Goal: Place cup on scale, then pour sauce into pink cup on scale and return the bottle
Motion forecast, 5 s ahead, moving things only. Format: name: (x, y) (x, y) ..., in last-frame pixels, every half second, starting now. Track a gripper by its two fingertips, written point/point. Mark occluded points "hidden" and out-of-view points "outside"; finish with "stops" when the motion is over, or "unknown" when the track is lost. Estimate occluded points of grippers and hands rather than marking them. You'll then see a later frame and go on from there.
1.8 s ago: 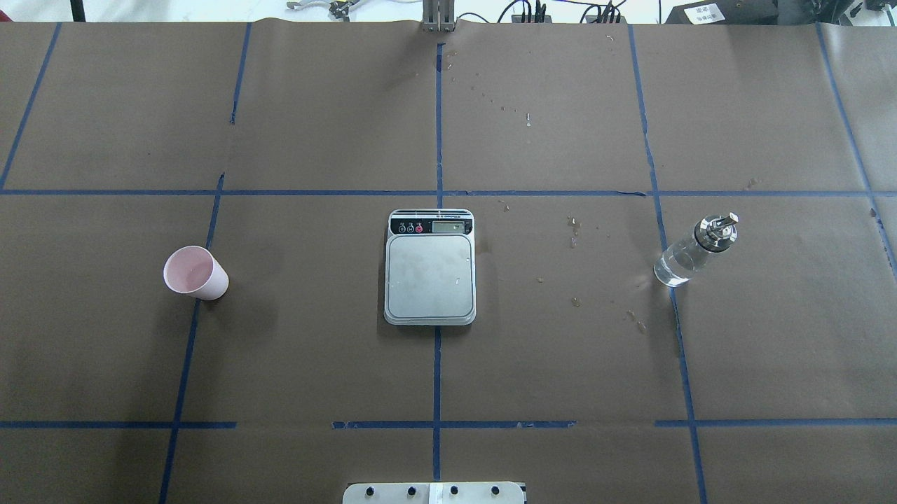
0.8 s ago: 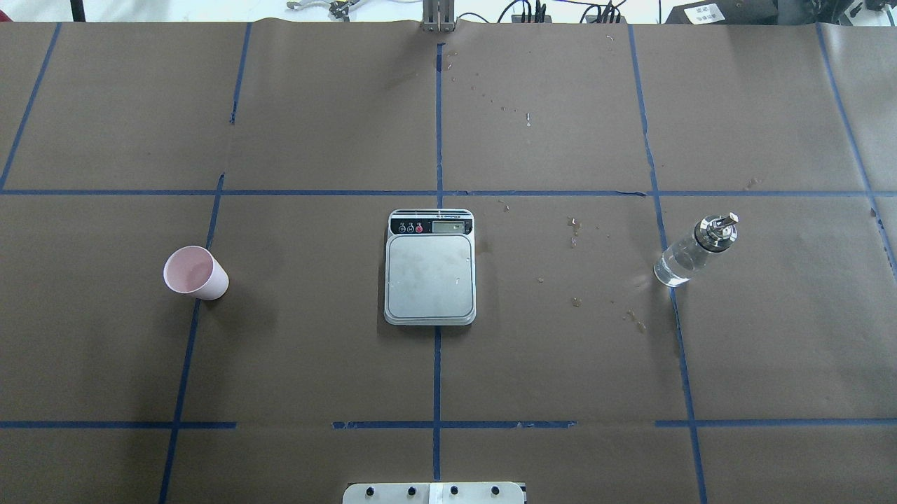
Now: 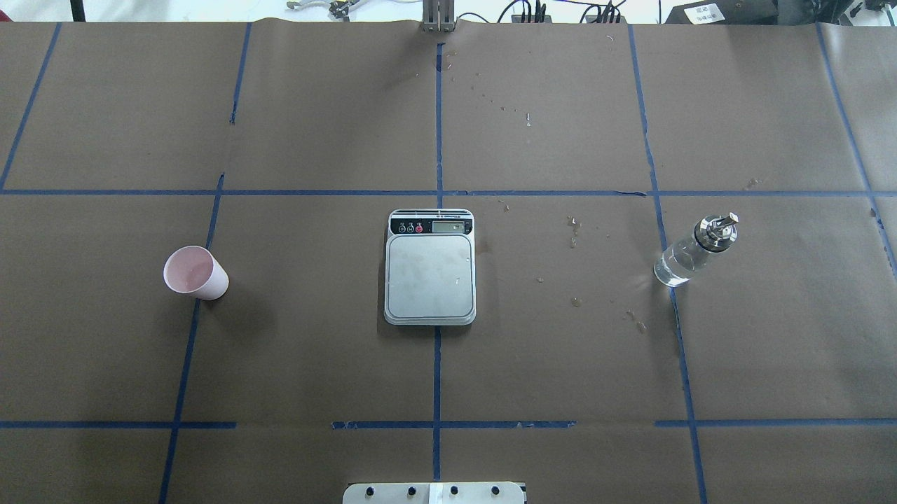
pink cup: (196, 273) (196, 273) (196, 273) (196, 273) (196, 273) (199, 273) (227, 264) (289, 244) (377, 241) (429, 251) (430, 256)
robot's left gripper: outside (10, 104)/(60, 130) (110, 196)/(161, 204) (153, 244)/(184, 242) (151, 260)/(180, 259) (171, 272)/(182, 272) (195, 266)/(196, 266) (284, 234)/(285, 234) (388, 239)/(389, 239) (405, 252)/(407, 252) (403, 258)/(412, 257)

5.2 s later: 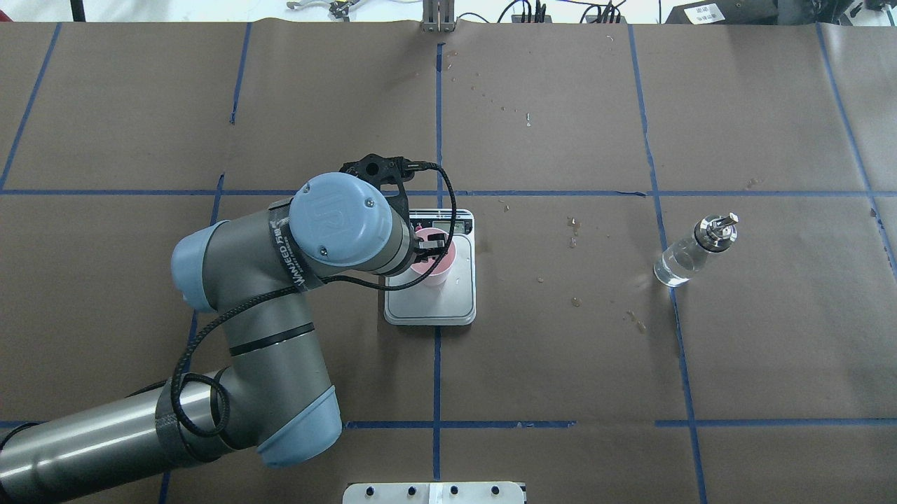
robot's left gripper: (393, 258)/(422, 255) (297, 222)/(357, 232) (84, 122)/(144, 155) outside outside outside stops
robot's right gripper: outside outside outside (795, 226)/(860, 229) (681, 291)/(745, 296) (650, 315)/(707, 316) (672, 307)/(723, 305) (675, 294)/(727, 289) (673, 273)/(726, 267) (670, 256)/(723, 249) (673, 252)/(727, 246)

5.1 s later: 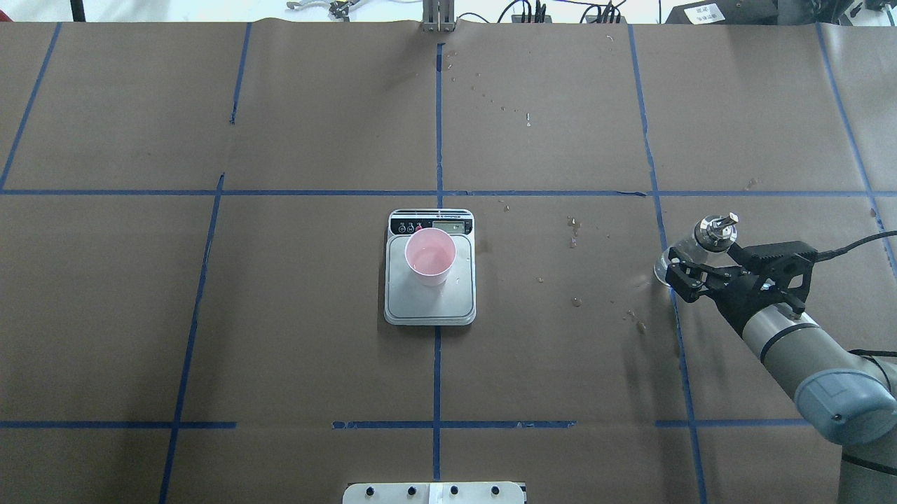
clear glass bottle with metal spout: (695, 251) (697, 249) (702, 245) (704, 228) (705, 205) (665, 196) (600, 197) (545, 196) (542, 184) (540, 174) (541, 169)
robot's right gripper: (673, 252)/(727, 245) (677, 246)/(730, 240) (686, 233)/(725, 228) (686, 217)/(727, 206) (683, 198)/(725, 182) (661, 187)/(701, 165) (558, 203)/(584, 176) (515, 213)/(523, 186) (514, 203)/(507, 178) (521, 193)/(504, 171) (522, 190)/(504, 169)

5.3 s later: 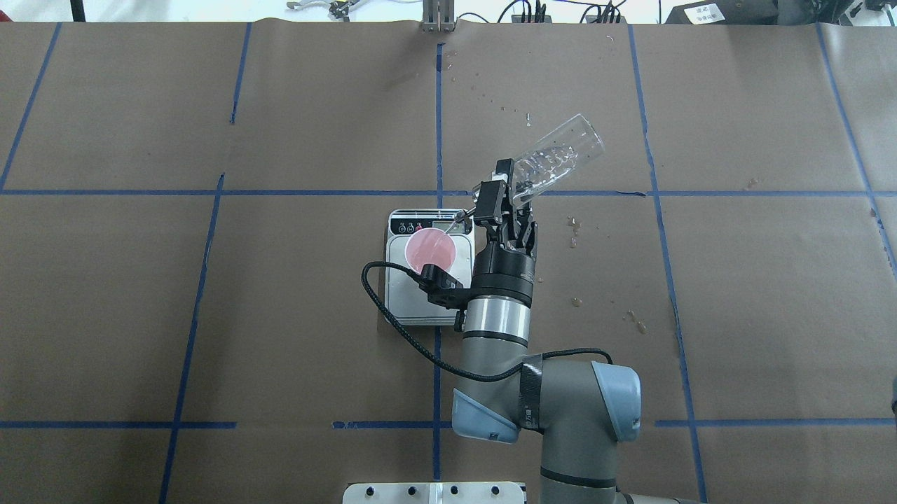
clear glass bottle with metal spout: (542, 165) (542, 165) (542, 167) (541, 171) (538, 181) (539, 191) (530, 186) (559, 184) (599, 198) (637, 217) (670, 233)
robot's right gripper: (522, 190)/(504, 169) (522, 190)/(503, 168) (521, 190)/(504, 168) (518, 194)/(505, 171) (513, 202)/(510, 176) (510, 209)/(528, 181) (503, 188)/(534, 160) (533, 184)/(572, 162) (581, 198)/(622, 184) (627, 216)/(666, 209) (654, 223)/(693, 218)

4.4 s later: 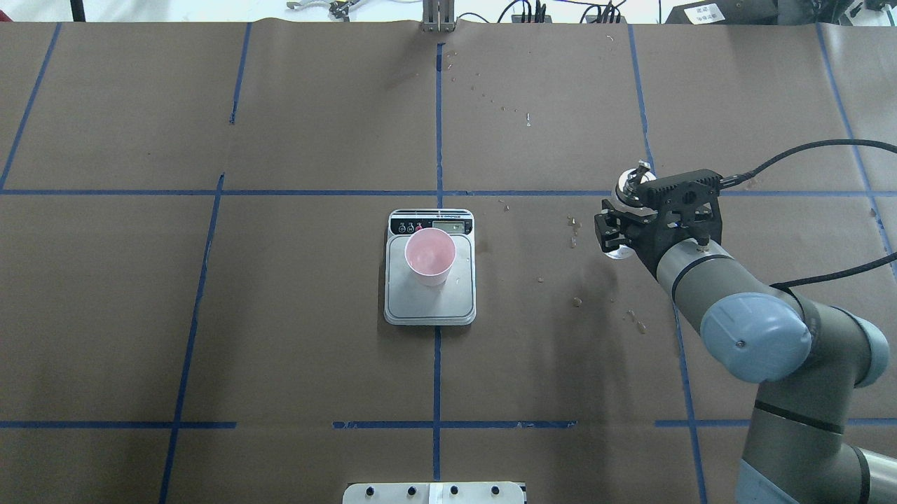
clear glass bottle with metal spout: (628, 213) (666, 231) (670, 238) (671, 245) (676, 247) stops
robot's right gripper: (618, 213)/(659, 205) (651, 223)/(690, 218) (655, 228)/(693, 223) (654, 235)/(693, 230) (657, 234)/(698, 228) (650, 239)/(705, 231) (648, 265)/(702, 254) (682, 293)/(735, 280) (755, 297)/(806, 277) (866, 251)/outside outside

